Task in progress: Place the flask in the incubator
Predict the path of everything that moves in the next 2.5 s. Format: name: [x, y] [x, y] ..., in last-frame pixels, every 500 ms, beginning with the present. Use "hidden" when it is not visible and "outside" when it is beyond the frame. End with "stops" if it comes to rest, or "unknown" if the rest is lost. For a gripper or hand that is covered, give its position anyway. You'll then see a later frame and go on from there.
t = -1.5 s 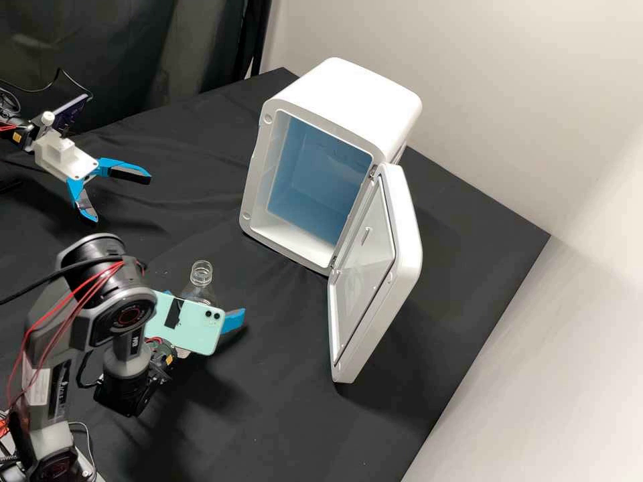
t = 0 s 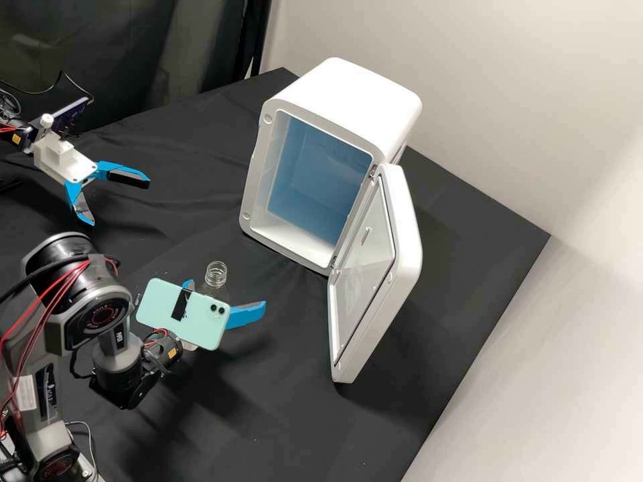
robot's right gripper: [233, 314] [237, 304] [228, 301] [224, 300] [225, 302] [230, 307]

